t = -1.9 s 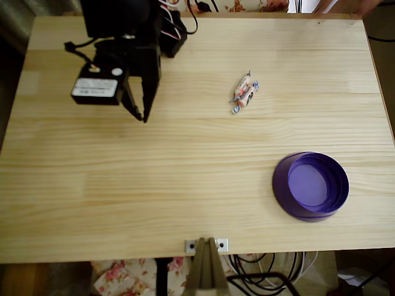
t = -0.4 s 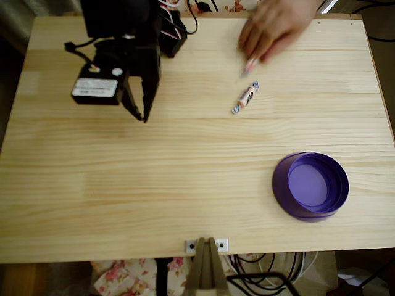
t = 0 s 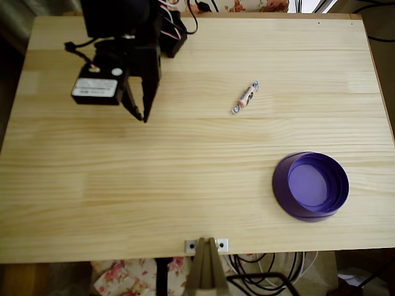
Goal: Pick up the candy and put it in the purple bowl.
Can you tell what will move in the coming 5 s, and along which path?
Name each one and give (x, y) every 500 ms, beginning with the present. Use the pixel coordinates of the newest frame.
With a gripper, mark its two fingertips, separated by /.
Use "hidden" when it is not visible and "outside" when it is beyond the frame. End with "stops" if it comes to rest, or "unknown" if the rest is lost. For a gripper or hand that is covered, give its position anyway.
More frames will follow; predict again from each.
gripper: (145, 123)/(145, 123) (145, 123)/(145, 123) (145, 123)/(145, 123) (144, 123)/(144, 123) (139, 107)/(139, 107) (192, 59)/(192, 59) (212, 60)/(212, 60) (225, 67)/(225, 67) (240, 64)/(240, 64) (257, 73)/(257, 73) (267, 84)/(263, 82)

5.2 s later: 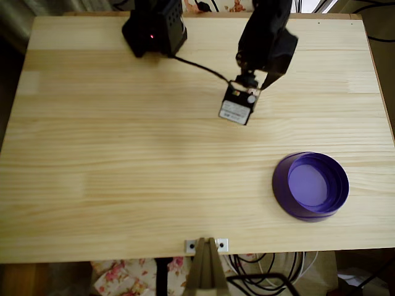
wrapped candy with blue ends: (246, 97) (246, 97) (246, 97) (246, 97) (246, 98) hidden hidden hidden hidden (317, 172) (302, 183)
gripper: (261, 90)/(253, 87) (255, 94)/(241, 88) (257, 97)/(243, 91) (255, 100)/(241, 94) (252, 101)/(246, 98) (255, 101)/(249, 98) (293, 110)/(284, 112) (308, 136)/(299, 139) (329, 163)/(319, 166) (327, 171)/(318, 173) (327, 172)/(299, 179)

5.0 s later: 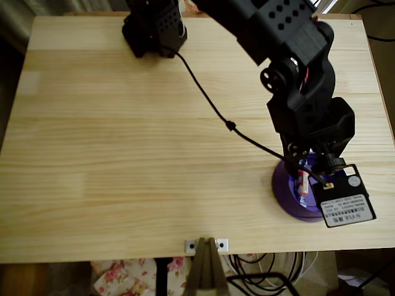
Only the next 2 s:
gripper: (327, 172)/(299, 179) (301, 174)/(301, 174) (175, 143)/(175, 143) (120, 115)/(120, 115) (125, 113)/(125, 113)

